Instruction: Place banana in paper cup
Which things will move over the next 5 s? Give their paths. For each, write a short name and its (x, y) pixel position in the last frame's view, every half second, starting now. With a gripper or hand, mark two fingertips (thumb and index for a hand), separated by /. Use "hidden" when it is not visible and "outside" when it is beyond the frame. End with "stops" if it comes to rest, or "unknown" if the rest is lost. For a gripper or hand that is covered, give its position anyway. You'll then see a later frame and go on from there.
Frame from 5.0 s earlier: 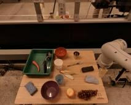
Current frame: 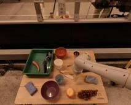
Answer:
partly peeled banana: (68, 74) (68, 74) (68, 74) (68, 74) (68, 74) (68, 74) (68, 74) (68, 74) (68, 74) (68, 75) (68, 77)
human hand: outside outside outside outside (67, 18)/(62, 18) (67, 18)/(61, 18) (66, 18)/(61, 17) (58, 18)/(54, 18) (55, 18)/(51, 17) (59, 18)/(55, 17) (65, 18)/(62, 18)
robot's right gripper: (75, 79)/(72, 67) (74, 77)/(72, 69) (73, 75)/(72, 71) (72, 72)/(71, 71) (72, 73)/(71, 70) (73, 77)/(70, 66) (72, 78)/(70, 66) (71, 79)/(69, 68) (70, 77)/(69, 69) (70, 74)/(70, 72) (70, 73)/(70, 72)

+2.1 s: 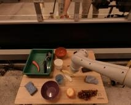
partly peeled banana: (68, 74) (68, 74) (68, 74) (68, 74) (68, 74) (68, 76) (68, 76) (67, 75) (66, 74) (65, 72) (64, 71)
human hand: (67, 18)/(62, 18) (67, 18)/(61, 18) (65, 18)/(61, 17) (56, 18)/(52, 18) (55, 18)/(51, 17) (60, 18)/(57, 18) (65, 18)/(62, 18) outside outside outside outside
robot's right gripper: (72, 74)/(70, 69) (73, 77)/(71, 65) (72, 78)/(70, 66) (71, 79)/(69, 68) (70, 77)/(69, 70) (70, 74)/(70, 72) (70, 73)/(70, 72) (72, 72)/(72, 71) (79, 68)/(79, 67) (77, 67)/(77, 66) (73, 65)/(72, 64)

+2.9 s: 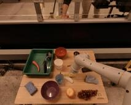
partly peeled banana: (68, 77) (67, 75) (66, 74) (65, 72) (65, 71) (64, 70) (63, 68) (62, 67) (61, 65) (60, 64) (59, 63)
robot's right gripper: (70, 73)/(70, 72) (71, 73)/(71, 72) (78, 68)/(78, 67) (79, 67)/(79, 66) (73, 65)/(73, 65) (73, 65)/(73, 64) (72, 65)/(72, 64) (68, 63)/(68, 62) (64, 61)/(64, 60) (63, 60)/(63, 59) (62, 59)/(62, 58)

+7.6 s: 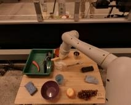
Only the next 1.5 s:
robot's right gripper: (61, 57)/(61, 56) (61, 57)/(61, 56) (61, 58)/(60, 55) (63, 61)/(58, 52)

